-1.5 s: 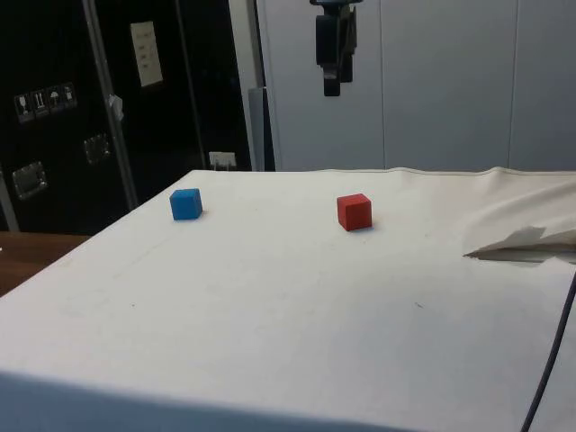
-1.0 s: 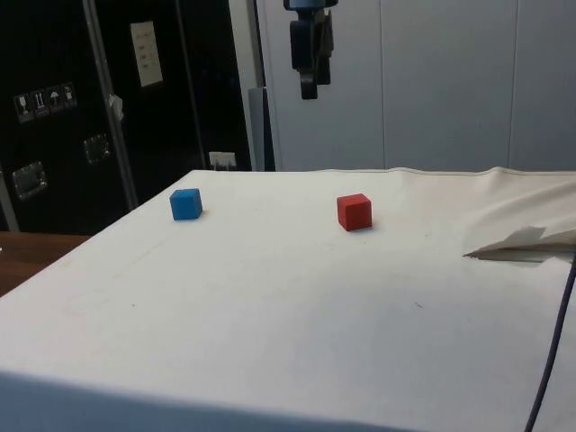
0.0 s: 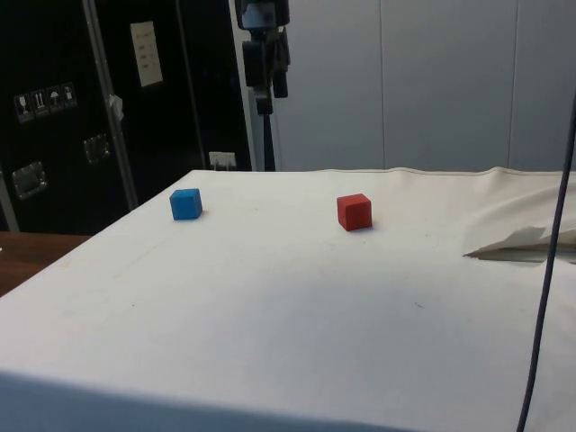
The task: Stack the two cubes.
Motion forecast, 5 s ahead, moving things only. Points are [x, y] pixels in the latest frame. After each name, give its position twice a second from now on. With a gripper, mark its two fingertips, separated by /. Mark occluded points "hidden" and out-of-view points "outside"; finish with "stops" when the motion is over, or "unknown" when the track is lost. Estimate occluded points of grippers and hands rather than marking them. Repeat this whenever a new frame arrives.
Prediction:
black robot gripper: [265, 112]/[281, 95] [234, 127]/[251, 110] [202, 142]/[222, 125] [177, 153]/[198, 135] [170, 166]/[187, 147] [161, 173]/[177, 155] [154, 180]/[169, 162] [156, 190]/[167, 172] [162, 196]/[171, 179] [174, 197]/[181, 180] [174, 196]/[182, 181]

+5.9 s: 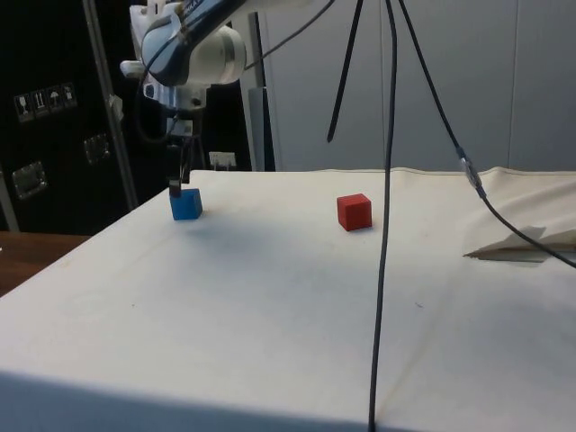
blue cube: [186, 204] [185, 204] [184, 203] [184, 203] [184, 203] [184, 203] [184, 203] [184, 199] [184, 190] [186, 176] [191, 163]
black robot gripper: [176, 195]/[184, 182] [181, 196]/[190, 183] [184, 197]/[194, 184] [181, 198]/[195, 186] [178, 200]/[195, 188] [174, 200]/[195, 188] [170, 201]/[194, 187] [169, 198]/[192, 184] [170, 191]/[188, 179] [174, 177]/[189, 166] [179, 163]/[195, 152]

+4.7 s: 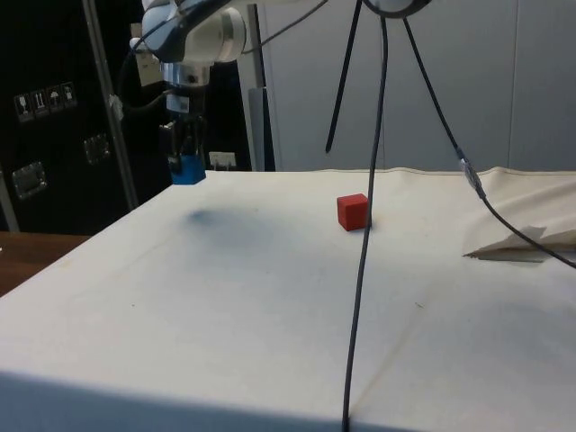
blue cube: [187, 169] [193, 158] [199, 148] [196, 138] [194, 135] [196, 136] [197, 133] [202, 129] [216, 126] [235, 122] [256, 119]
black robot gripper: [176, 170]/[191, 159] [182, 158]/[197, 148] [188, 148]/[203, 138] [184, 138]/[200, 128] [182, 135]/[198, 125] [183, 136]/[200, 126] [185, 133]/[201, 123] [191, 128]/[206, 119] [204, 126]/[219, 116] [225, 122]/[237, 112] [247, 121]/[257, 111]

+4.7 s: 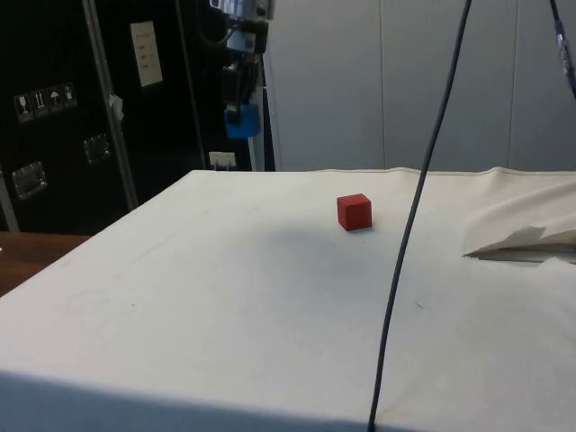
blue cube: [242, 121] [265, 118] [287, 118] [307, 121] [326, 129] [340, 139] [345, 149] [351, 159] [351, 172] [348, 183] [345, 190]
black robot gripper: [233, 121]/[244, 112] [257, 120]/[266, 110] [280, 120]/[287, 109] [300, 123]/[305, 112] [320, 131]/[323, 120] [333, 141]/[337, 129] [339, 151]/[343, 139] [344, 161]/[349, 149] [343, 174]/[349, 161] [339, 186]/[347, 172] [334, 191]/[345, 177]

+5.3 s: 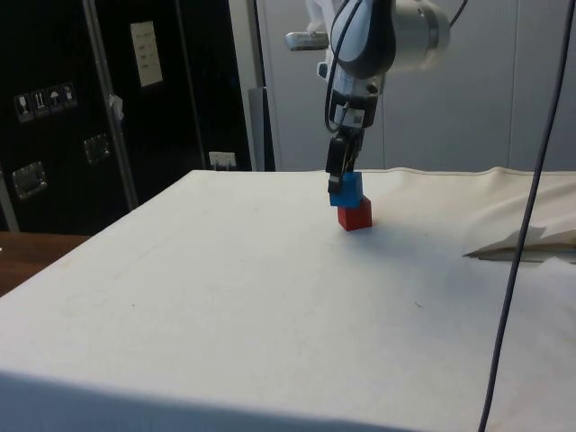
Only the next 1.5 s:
black robot gripper: [334, 191]/[346, 175] [330, 186]/[343, 171] [319, 166]/[333, 151] [309, 146]/[322, 132]

